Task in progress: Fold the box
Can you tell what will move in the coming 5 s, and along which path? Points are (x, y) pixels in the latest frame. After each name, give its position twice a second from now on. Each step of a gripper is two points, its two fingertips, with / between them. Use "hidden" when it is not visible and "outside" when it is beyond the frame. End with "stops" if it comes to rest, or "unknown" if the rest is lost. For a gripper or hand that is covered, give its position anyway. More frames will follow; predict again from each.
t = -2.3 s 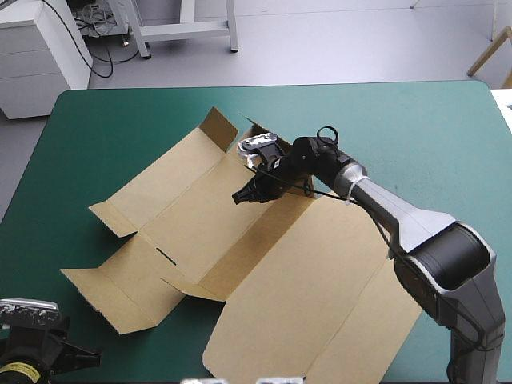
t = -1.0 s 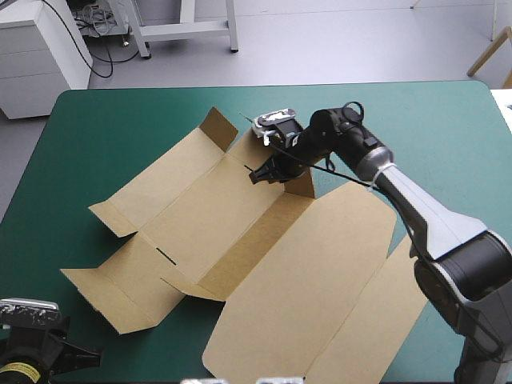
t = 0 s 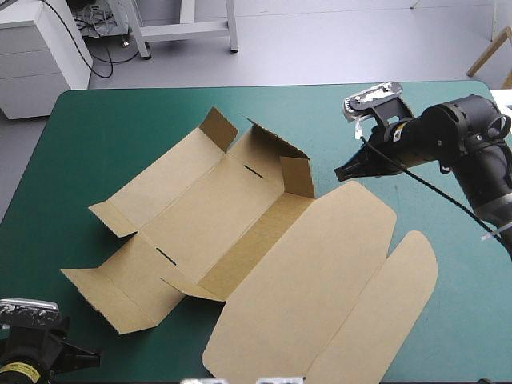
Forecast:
brown cardboard box: (258, 258) (258, 258) (258, 258) (258, 258) (258, 258) (258, 258) (258, 258) (258, 258) (255, 260) (250, 266) (246, 274)
right gripper: (372, 150)/(377, 147) (370, 154)/(375, 152) (351, 155)/(379, 148) (327, 154)/(364, 141) (306, 164)/(336, 150) (289, 175)/(311, 162) (292, 175)/(303, 168) (289, 177)/(293, 172) (269, 179)/(271, 174) (248, 187)/(248, 182) (235, 199)/(235, 189)

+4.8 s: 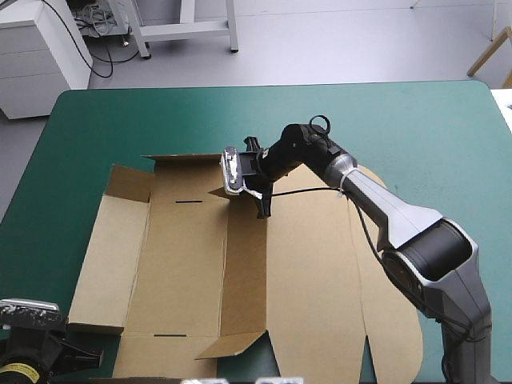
left gripper: (55, 326)/(62, 326) (55, 326)/(62, 326) (55, 326)/(62, 326) (55, 326)/(62, 326) (55, 326)/(62, 326) (55, 326)/(62, 326) (59, 313)/(65, 313) (70, 272)/(76, 274) outside outside outside
right gripper: (235, 196)/(235, 191) (234, 203)/(234, 186) (279, 179)/(285, 161) (324, 154)/(336, 137) (411, 201)/(442, 188) (442, 293)/(477, 288) (437, 291)/(478, 288) stops

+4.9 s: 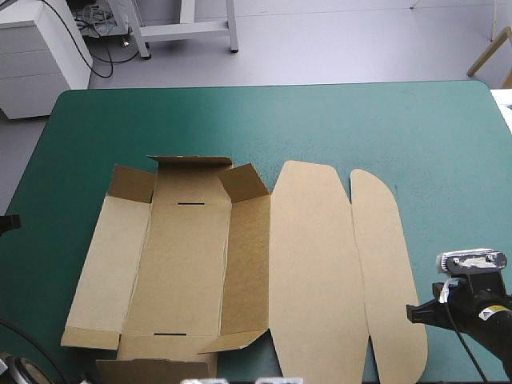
brown cardboard box: (247, 273) (247, 273) (247, 273) (247, 273) (247, 273) (247, 273) (250, 272) (253, 272) (254, 270) (257, 260) (269, 253)
left gripper: outside outside outside (59, 266)/(52, 270) (81, 276)/(71, 282) (104, 285)/(92, 292) (118, 289)/(109, 294) (120, 290)/(117, 293) (122, 274)/(119, 276) (130, 233)/(127, 235) (158, 187)/(155, 186)

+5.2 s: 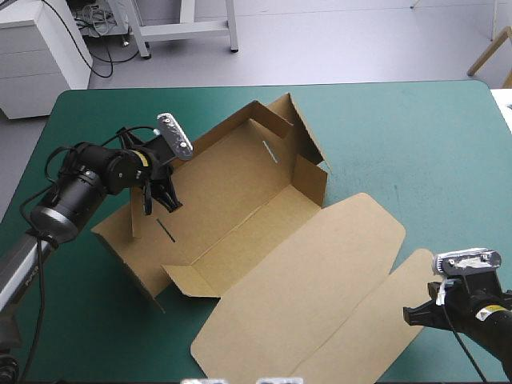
brown cardboard box: (275, 252) (286, 267) (298, 278) stops
left gripper: (173, 168)/(170, 166) (231, 170)/(230, 166) (247, 184)/(247, 180) (254, 180)/(253, 176) (255, 190)/(254, 186) stops
right gripper: (431, 287)/(472, 284) (431, 287)/(472, 284) (431, 287)/(472, 284) (431, 287)/(472, 284) (431, 286)/(472, 283) (431, 286)/(472, 283) (433, 281)/(473, 279) (422, 279)/(481, 277) (416, 253)/(486, 254) (425, 188)/(479, 188) (413, 144)/(452, 147)

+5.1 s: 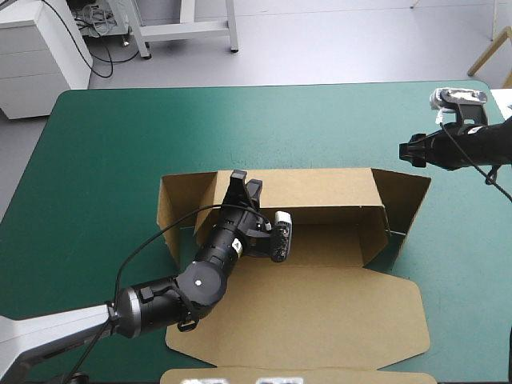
brown cardboard box: (296, 277) (296, 277) (294, 277) (294, 277) (294, 277) (294, 277) (293, 277) (292, 276) (290, 275) (288, 276) (286, 276)
right gripper: (412, 139)/(450, 142) (406, 151)/(440, 156) (398, 184)/(430, 184) (390, 209)/(419, 204) (381, 230)/(408, 218) (375, 239)/(401, 223) (365, 236)/(393, 221) (351, 229)/(380, 217) (351, 218)/(376, 212) (351, 218)/(366, 215) (350, 215)/(359, 213)

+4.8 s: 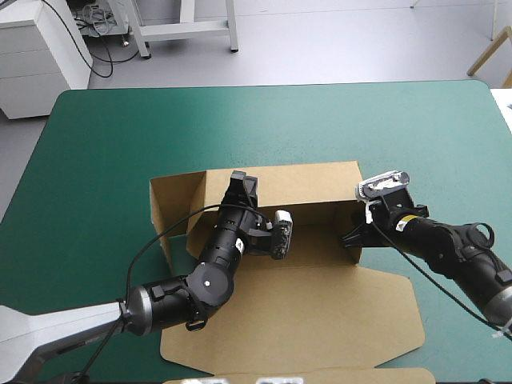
brown cardboard box: (286, 276) (285, 276) (283, 277) (285, 271) (287, 266) (288, 266) (285, 266) (278, 266) (278, 266) (279, 265) (286, 268)
left gripper: (249, 189)/(248, 185) (262, 209)/(263, 195) (271, 226)/(276, 202) (175, 167)/(208, 141) (72, 143)/(112, 155) (30, 163)/(55, 168) (24, 176)/(42, 179) (35, 176)/(47, 178) (22, 175)/(35, 177) (27, 176)/(39, 178) (28, 178)/(40, 179)
right gripper: (351, 218)/(361, 216) (349, 211)/(357, 209) (347, 204)/(353, 202) (340, 192)/(346, 190) (334, 173)/(340, 171) (331, 181)/(337, 179) (335, 196)/(342, 194) (330, 154)/(359, 150) (335, 162)/(366, 160) (332, 189)/(356, 186) (336, 190)/(347, 189)

